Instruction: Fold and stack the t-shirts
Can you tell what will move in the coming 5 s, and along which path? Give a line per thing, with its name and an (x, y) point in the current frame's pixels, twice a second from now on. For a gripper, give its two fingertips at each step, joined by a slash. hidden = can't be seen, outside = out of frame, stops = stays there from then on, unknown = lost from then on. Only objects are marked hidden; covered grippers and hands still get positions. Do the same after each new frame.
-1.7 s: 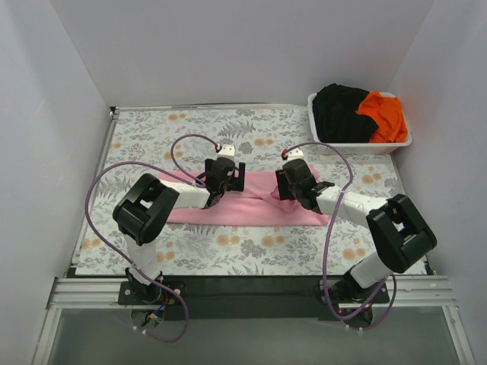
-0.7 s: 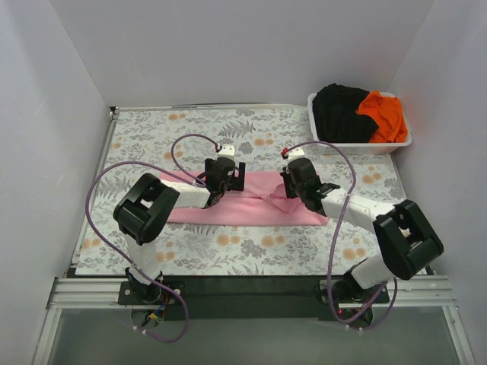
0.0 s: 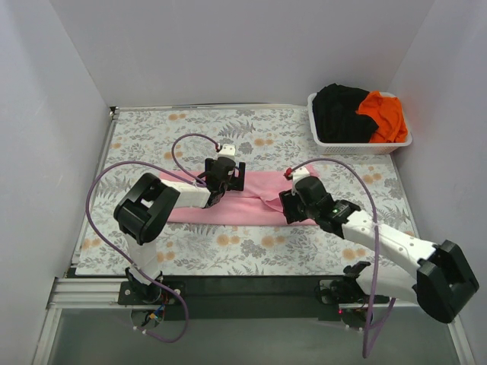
pink t-shirt: (243, 198) (242, 198) (241, 198) (240, 198) (240, 198) (241, 198) (241, 197) (241, 197) (237, 198) (233, 194) (228, 189)
robot's left gripper: (217, 176)/(239, 179) (216, 176)/(238, 179) (216, 177)/(238, 179) (213, 177)/(235, 179) (211, 179)/(233, 179) (210, 179)/(233, 179) (210, 179)/(233, 179) (210, 179)/(233, 179) (204, 180)/(228, 179) (200, 191)/(223, 189) (202, 194)/(225, 190)
robot's right gripper: (284, 211)/(298, 205) (279, 195)/(291, 190) (274, 197)/(284, 193) (278, 197)/(288, 194) (295, 167)/(306, 167) (295, 168)/(302, 168) (306, 166)/(308, 166) (304, 163)/(319, 163) (289, 179)/(297, 177) (289, 194)/(294, 193) (279, 174)/(283, 174)

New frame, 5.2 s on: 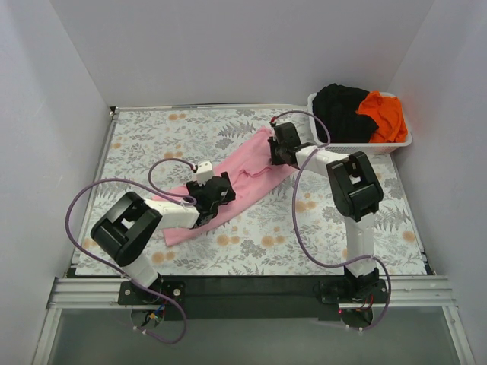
pink t-shirt: (226, 188) (242, 192) (240, 193) (240, 193) (237, 191) (240, 188) (248, 186) (255, 183) stops
robot's left gripper: (206, 196)/(229, 190) (222, 204)/(246, 199) (209, 203)/(234, 198) (195, 224)/(220, 218) (200, 232)/(225, 225) (227, 233)/(253, 228) (251, 234)/(278, 232) (252, 222)/(281, 224) (223, 224)/(251, 223) (214, 246)/(240, 243) (220, 248)/(245, 244)
robot's right gripper: (272, 159)/(276, 159) (270, 139)/(274, 138) (276, 163)/(281, 162) (273, 176)/(278, 174) (268, 173)/(272, 172) (266, 158)/(271, 157) (271, 145)/(276, 144) (275, 137)/(288, 133) (279, 201)/(293, 196) (289, 225)/(303, 221) (286, 241)/(299, 237)

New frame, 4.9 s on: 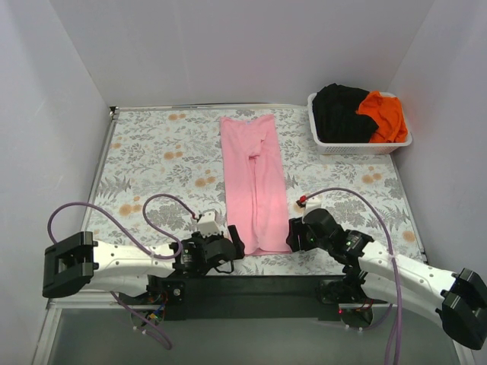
pink t-shirt: (255, 183) (255, 183) (255, 183) (255, 183) (254, 179) (253, 171) (252, 164) (251, 157) (252, 151) stops
robot's left gripper: (219, 248)/(243, 245) (226, 247)/(248, 244) (234, 251)/(243, 249) (234, 254)/(236, 253) (237, 236)/(240, 236) (235, 206)/(238, 206) (230, 187)/(233, 186) (227, 175)/(230, 174) (226, 159)/(228, 158) (220, 158)/(230, 155) (209, 146)/(231, 140)
robot's right gripper: (287, 240)/(299, 236) (284, 247)/(296, 243) (282, 248)/(290, 245) (284, 247)/(286, 246) (276, 230)/(278, 229) (270, 201)/(272, 200) (268, 176)/(270, 176) (270, 167)/(272, 167) (271, 145)/(273, 145) (268, 144)/(275, 143) (267, 148)/(291, 144)

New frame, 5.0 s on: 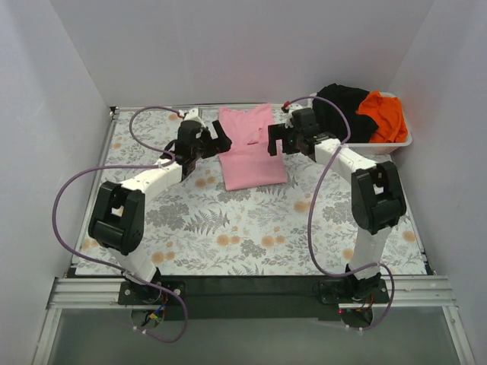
pink t-shirt: (250, 148) (250, 148) (250, 148) (250, 148) (250, 149) (248, 166) (247, 179) (249, 183) (251, 186) (252, 192) (252, 198)
robot's left gripper: (209, 148)/(231, 142) (209, 180)/(228, 174) (216, 184)/(234, 179) (223, 183)/(238, 179) (228, 184)/(235, 182) (229, 200)/(231, 200) (217, 223)/(220, 222) (219, 232)/(221, 232) (223, 214)/(226, 213) (225, 201)/(227, 201) (225, 211)/(227, 211)
robot's right gripper: (268, 150)/(292, 146) (272, 170)/(294, 167) (271, 170)/(290, 168) (272, 173)/(288, 171) (273, 177)/(281, 176) (273, 197)/(275, 197) (273, 235)/(275, 235) (278, 236)/(280, 236) (274, 215)/(276, 214) (270, 201)/(272, 200) (268, 221)/(269, 220)

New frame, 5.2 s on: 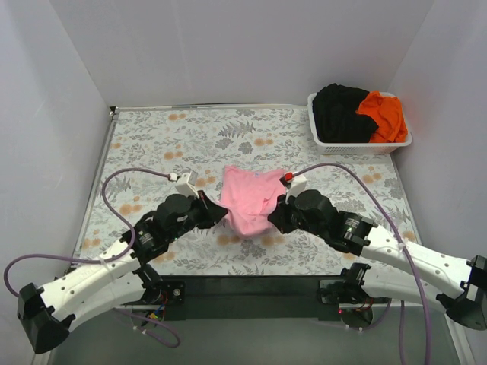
pink t-shirt: (252, 199) (254, 188) (254, 174) (252, 159) (250, 143) (249, 138) (248, 138) (248, 138) (249, 146) (252, 165) (253, 182)
robot's left gripper: (225, 210)/(228, 210) (227, 188)/(230, 187) (229, 165)/(232, 165) (223, 159)/(225, 158) (222, 136)/(224, 135) (210, 134)/(225, 121) (206, 129)/(222, 117) (205, 153)/(221, 142) (205, 161)/(221, 151) (205, 170)/(221, 160) (212, 189)/(226, 178)
robot's right gripper: (267, 216)/(269, 215) (276, 187)/(278, 186) (274, 163)/(276, 162) (268, 146)/(270, 145) (264, 120)/(265, 120) (253, 111)/(271, 111) (250, 109)/(268, 104) (236, 134)/(255, 128) (238, 146)/(258, 139) (244, 170)/(263, 162) (244, 190)/(263, 183)

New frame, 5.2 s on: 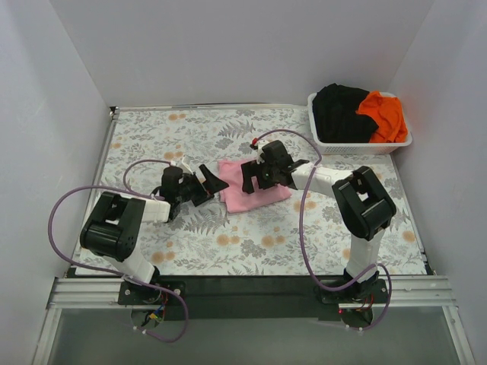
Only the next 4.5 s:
pink t-shirt: (253, 185) (250, 188) (247, 185) (235, 167) (212, 159) (185, 154) (159, 149) (150, 149) (144, 148) (144, 148)
robot's left gripper: (214, 195)/(229, 185) (224, 196)/(237, 187) (231, 197)/(232, 196) (212, 161)/(214, 160) (184, 158)/(186, 157) (146, 145)/(148, 145) (134, 152)/(137, 152) (120, 149)/(123, 148) (96, 144)/(122, 141) (132, 121)/(160, 116)
robot's right gripper: (243, 190)/(262, 183) (240, 193)/(259, 186) (240, 195)/(260, 188) (251, 187)/(274, 177) (260, 189)/(283, 179) (263, 200)/(286, 188) (263, 201)/(285, 189) (263, 203)/(285, 191) (263, 204)/(285, 191) (267, 199)/(291, 187)

